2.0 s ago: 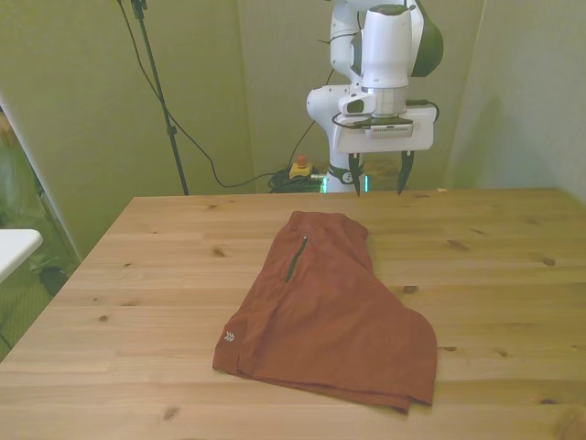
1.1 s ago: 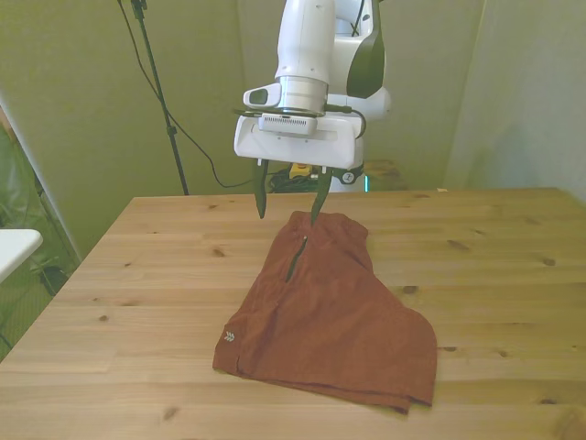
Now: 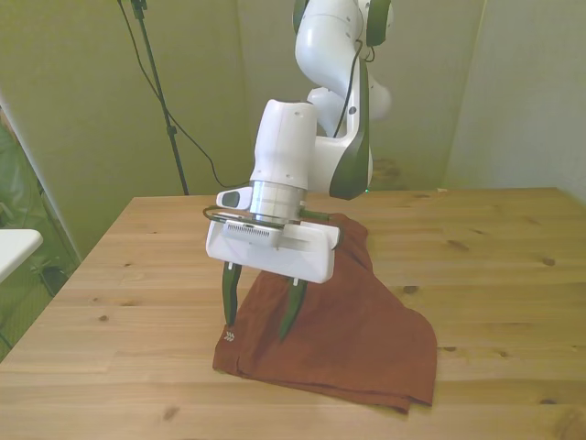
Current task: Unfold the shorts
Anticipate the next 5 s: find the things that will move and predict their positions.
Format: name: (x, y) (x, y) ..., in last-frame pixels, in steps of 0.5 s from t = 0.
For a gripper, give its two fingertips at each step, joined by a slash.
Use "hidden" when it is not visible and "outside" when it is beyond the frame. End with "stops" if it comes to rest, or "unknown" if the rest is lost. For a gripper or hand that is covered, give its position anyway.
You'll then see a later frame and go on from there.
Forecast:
rust-brown shorts: (331, 320) (331, 320) (331, 320) (330, 320) (330, 320) (329, 320) (344, 324) (362, 329) (375, 333) stops
gripper: (234, 321)/(279, 336) (234, 337)/(279, 352) (236, 339)/(274, 352) (244, 341)/(265, 348) (251, 344)/(252, 344) (273, 302)/(273, 302) (422, 282)/(422, 282) (531, 309)/(531, 309) (579, 324)/(579, 324) outside outside

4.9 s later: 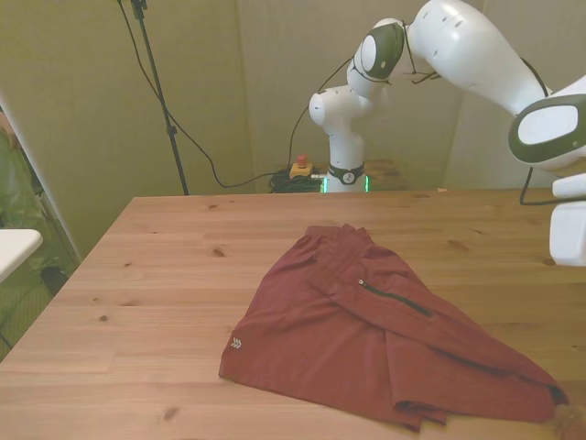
gripper: outside (504, 276)/(535, 278) (395, 248)/(445, 254) (308, 239)/(353, 236) (277, 256)/(319, 251) (285, 279)/(328, 273) (300, 282)/(342, 274) (301, 283)/(343, 275) (309, 282)/(334, 277) (319, 278)/(328, 277) (401, 228)/(402, 228)

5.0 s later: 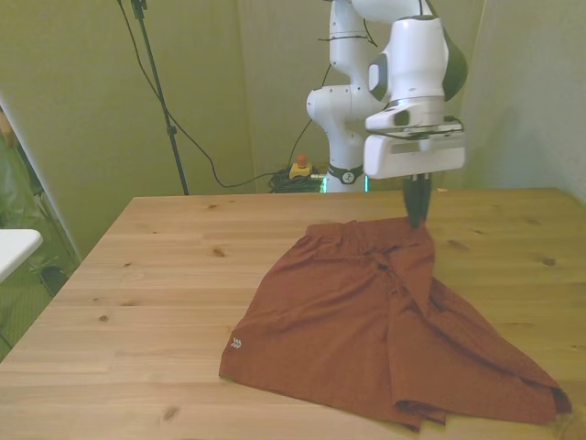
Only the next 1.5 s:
rust-brown shorts: (379, 331) (394, 326) (402, 317) (403, 315)
gripper: (401, 228)/(402, 228) (460, 215)/(460, 215) (456, 218)/(456, 218) (453, 220)/(455, 219)

